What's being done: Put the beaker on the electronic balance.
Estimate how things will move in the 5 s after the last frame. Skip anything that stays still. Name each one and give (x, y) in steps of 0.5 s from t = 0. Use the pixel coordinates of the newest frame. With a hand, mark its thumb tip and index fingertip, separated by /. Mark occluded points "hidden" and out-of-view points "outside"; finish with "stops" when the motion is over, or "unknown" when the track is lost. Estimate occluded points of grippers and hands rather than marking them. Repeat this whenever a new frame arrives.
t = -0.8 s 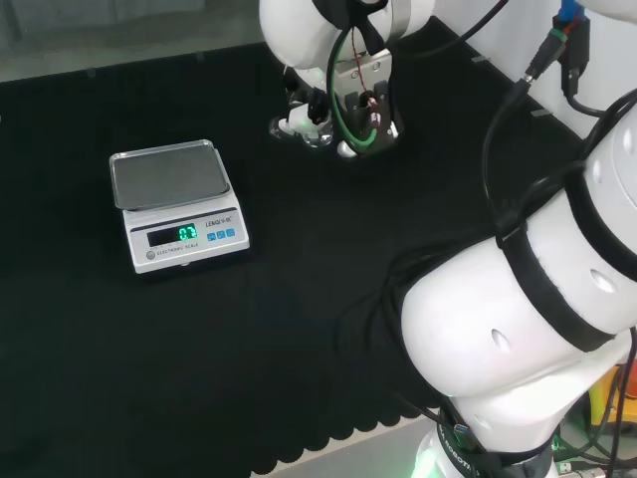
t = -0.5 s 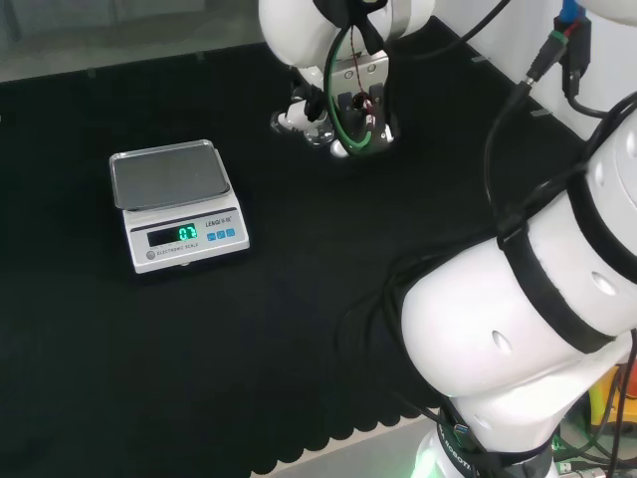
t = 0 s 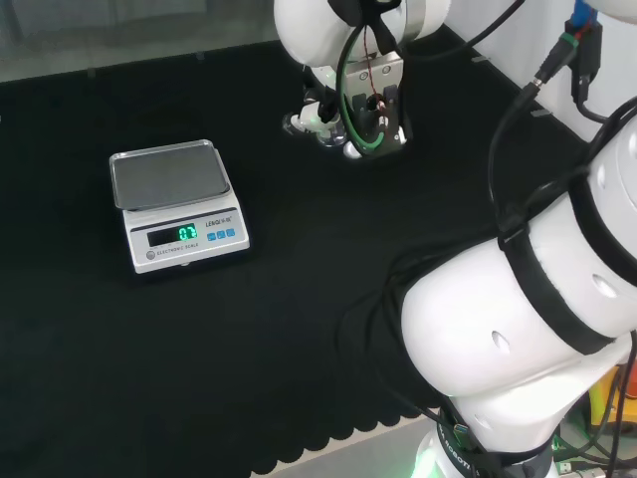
clear glass beaker: (329, 119) (298, 115) (260, 107) (221, 101) (193, 96) (155, 100) (161, 111) (167, 122) (175, 131) (187, 138) (199, 145)
five-fingered robot hand: (352, 148)/(290, 124) (320, 140)/(259, 118) (286, 131)/(222, 111) (249, 123)/(181, 105) (226, 116)/(156, 99) (189, 117)/(118, 104) (195, 128)/(124, 116) (201, 138)/(130, 128) (209, 148)/(139, 138) (223, 157)/(153, 143) (236, 165)/(166, 148)

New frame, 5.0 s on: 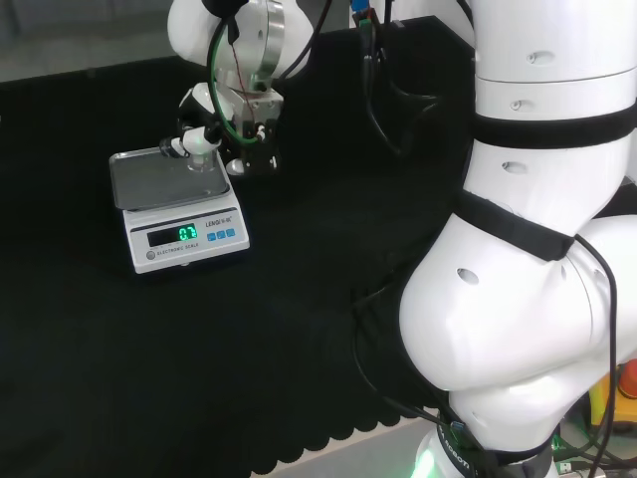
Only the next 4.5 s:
clear glass beaker: (199, 145) (200, 148) (191, 154) (156, 172) (184, 165) (185, 165) stops
five-fingered robot hand: (236, 165)/(166, 148) (238, 167)/(168, 151) (229, 171)/(160, 159) (194, 189)/(122, 180) (224, 182)/(151, 171) (225, 183)/(151, 172) (233, 173)/(152, 159) (249, 162)/(161, 141) (294, 150)/(201, 112) (328, 142)/(232, 91)

